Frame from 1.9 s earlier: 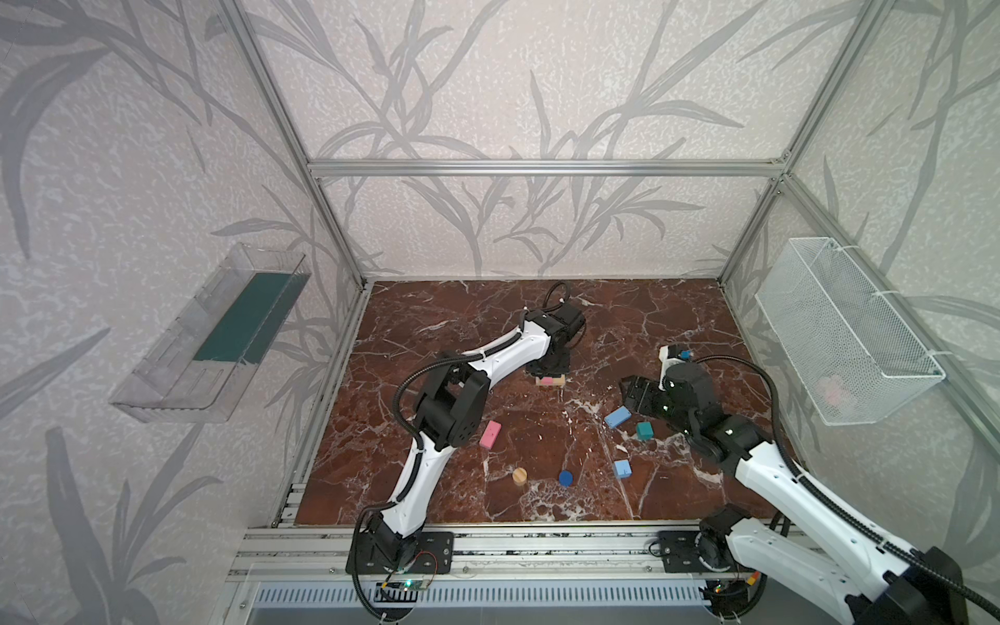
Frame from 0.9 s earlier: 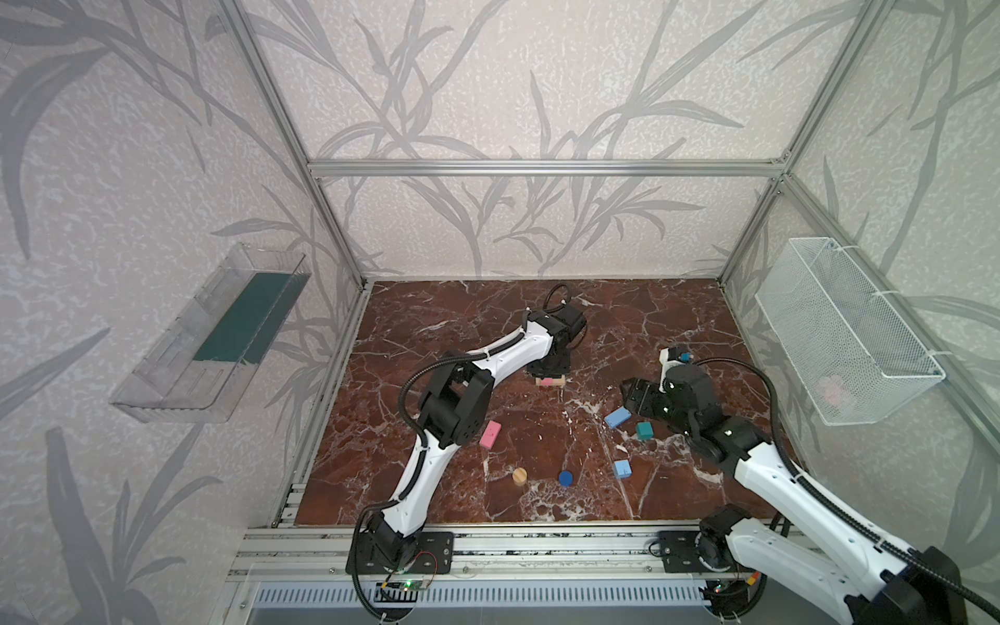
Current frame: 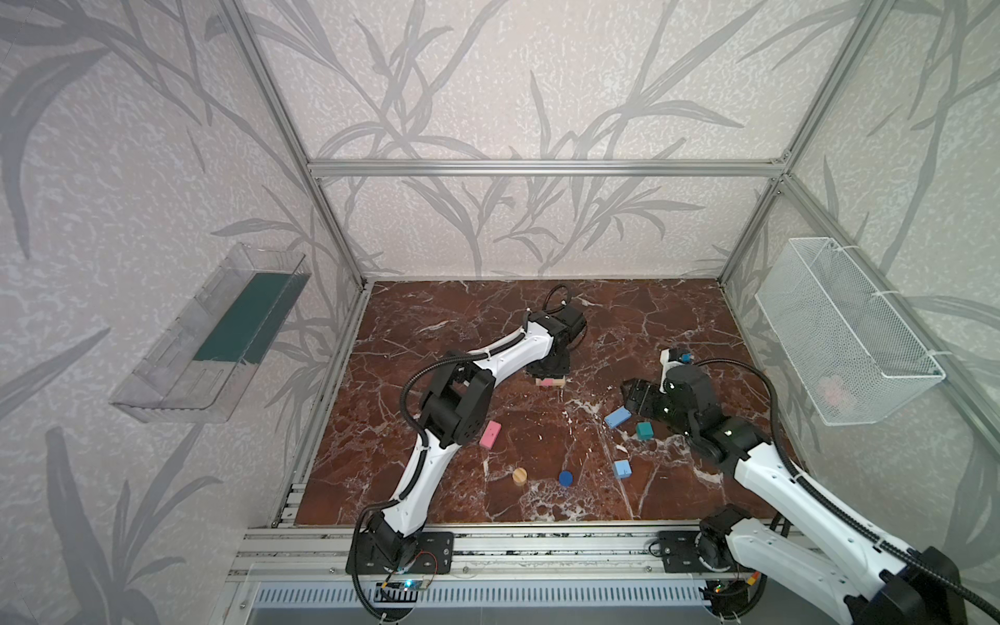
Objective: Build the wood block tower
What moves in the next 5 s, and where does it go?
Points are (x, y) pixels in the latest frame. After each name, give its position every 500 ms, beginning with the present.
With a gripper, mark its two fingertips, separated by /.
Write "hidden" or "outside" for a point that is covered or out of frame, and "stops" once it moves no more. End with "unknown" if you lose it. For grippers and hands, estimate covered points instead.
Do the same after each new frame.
robot's left gripper: (546, 372)/(557, 372) (544, 369)/(560, 369) (536, 346)/(554, 345) (494, 332)/(514, 330) (446, 340)/(469, 336) (420, 349)/(443, 343) (407, 353)/(430, 346) stops
robot's right gripper: (623, 385)/(651, 394) (622, 386)/(651, 395) (617, 389)/(644, 397) (575, 391)/(603, 393) (527, 407)/(556, 403) (487, 434)/(514, 429) (477, 435)/(502, 431) (477, 437)/(500, 432) (477, 438)/(499, 434) (482, 437)/(502, 432) (488, 437)/(506, 432)

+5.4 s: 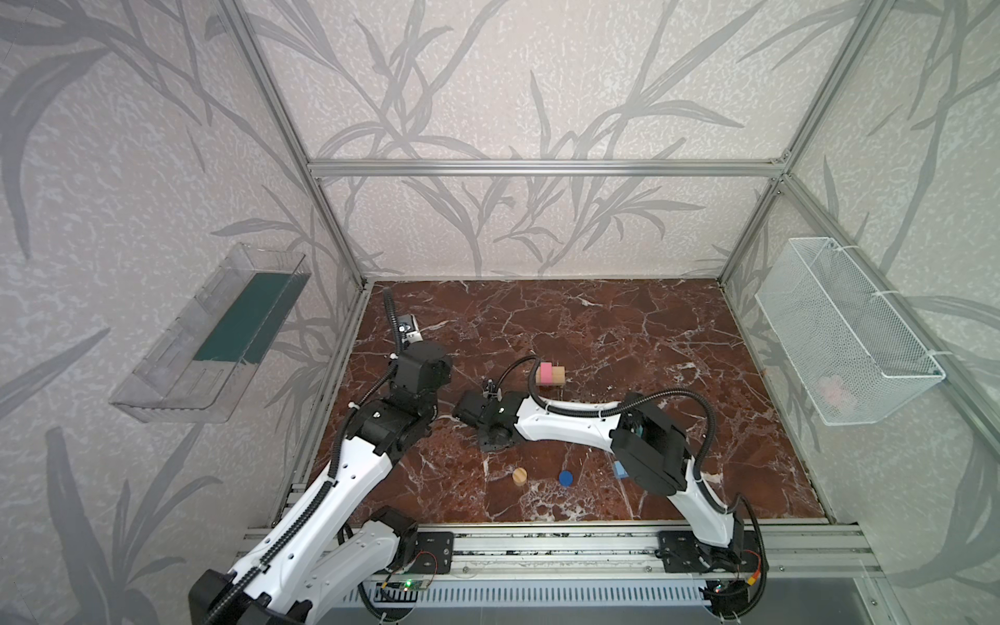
robot's left gripper: (410, 352)/(433, 346) (411, 352)/(434, 346) (416, 353)/(439, 347) (438, 355)/(459, 351) (446, 354)/(466, 350) (447, 352)/(467, 348) (448, 352)/(468, 349) (448, 351)/(468, 348) (448, 351)/(468, 348) (448, 351)/(468, 348) (468, 350)/(485, 348)
robot's right gripper: (490, 437)/(506, 432) (493, 435)/(504, 433) (509, 407)/(521, 406) (549, 379)/(560, 380) (552, 370)/(563, 371) (551, 369)/(562, 370) (552, 372)/(563, 373) (553, 372)/(564, 373) (551, 369)/(564, 370) (551, 369)/(564, 370) (556, 361)/(571, 364)

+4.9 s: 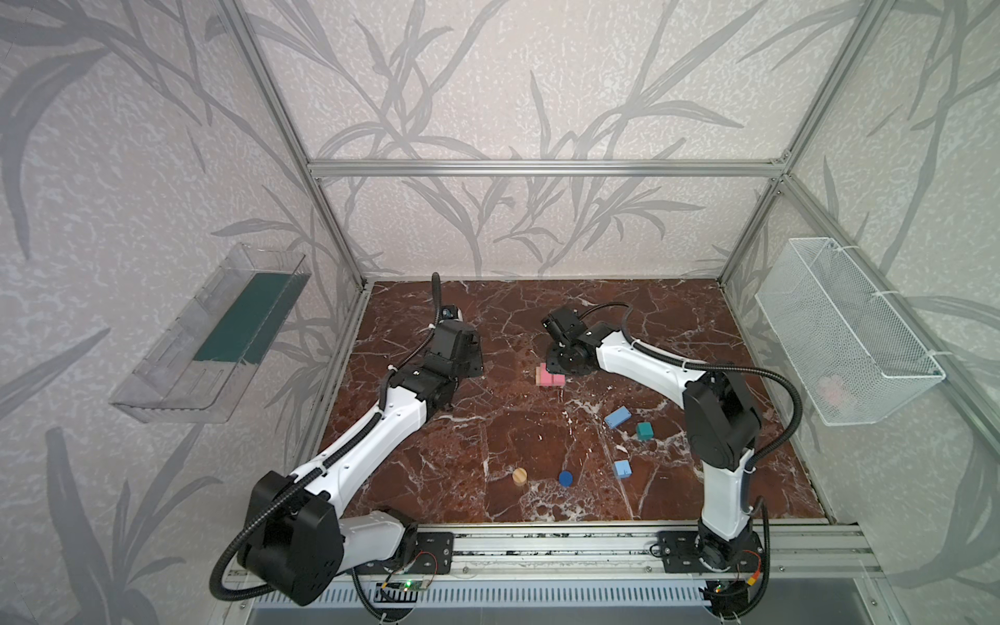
robot's left gripper: (458, 350)/(477, 348) (507, 352)/(520, 351) (529, 357)/(540, 357) (533, 366)/(543, 365) (538, 366)/(547, 366) stops

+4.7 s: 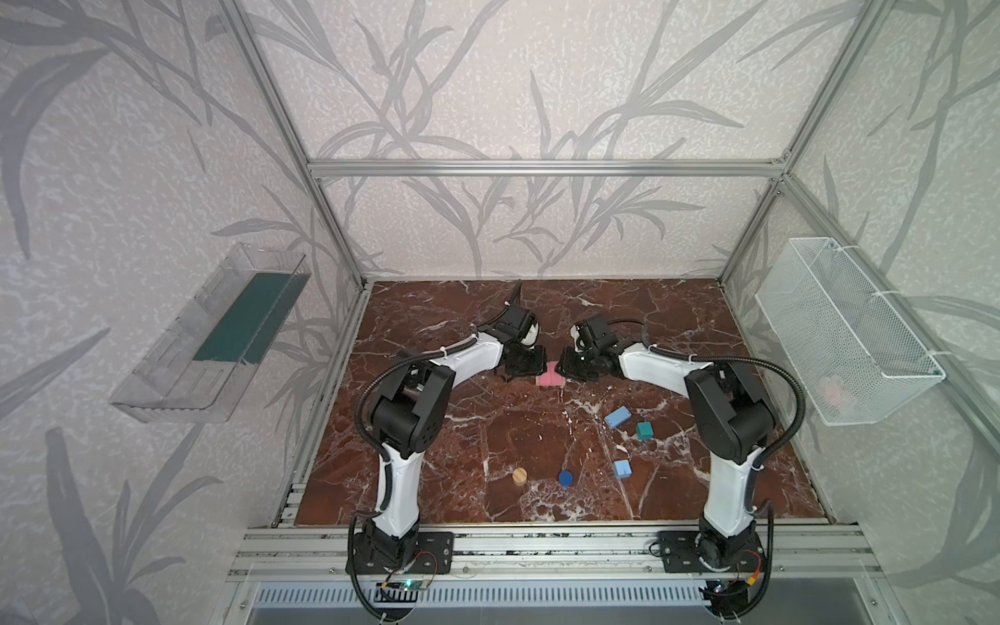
robot's left gripper: (545, 368)/(550, 368) (545, 369)/(550, 369) (545, 370)/(550, 370) (543, 370)/(550, 370) (543, 369)/(551, 368) (543, 365)/(547, 364) (545, 392)/(545, 392) stops
robot's right gripper: (555, 369)/(561, 371) (555, 369)/(561, 371) (555, 369)/(561, 371) (554, 369)/(562, 372) (554, 369)/(563, 372) (558, 364)/(566, 367) (574, 364)/(575, 364) (584, 364)/(585, 364) stops

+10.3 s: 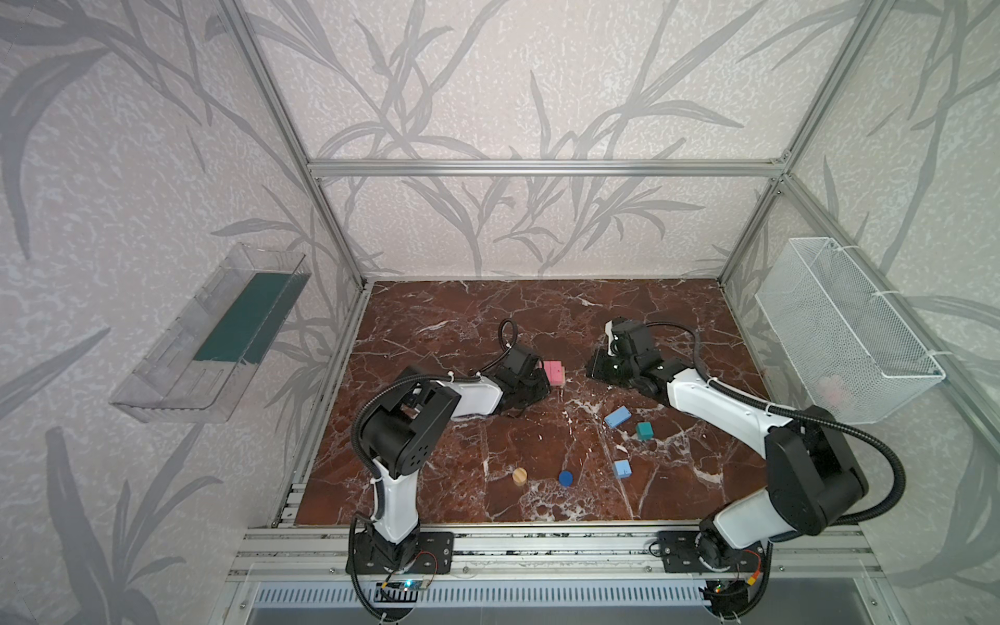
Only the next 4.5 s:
robot's left gripper: (549, 386)/(549, 386) (549, 391)/(549, 391) (534, 373)/(534, 373) (516, 318)/(520, 318) (499, 333)/(507, 333) (493, 336)/(502, 335) (491, 335)/(500, 334) (491, 335)/(500, 334) (485, 336)/(495, 335) (466, 341)/(476, 339)
robot's right gripper: (586, 365)/(587, 366) (586, 366)/(586, 366) (589, 368)/(589, 368) (612, 392)/(613, 392) (615, 439)/(629, 437) (612, 462)/(636, 459) (611, 471)/(634, 468) (614, 474)/(627, 472) (598, 445)/(610, 443) (561, 395)/(573, 393)

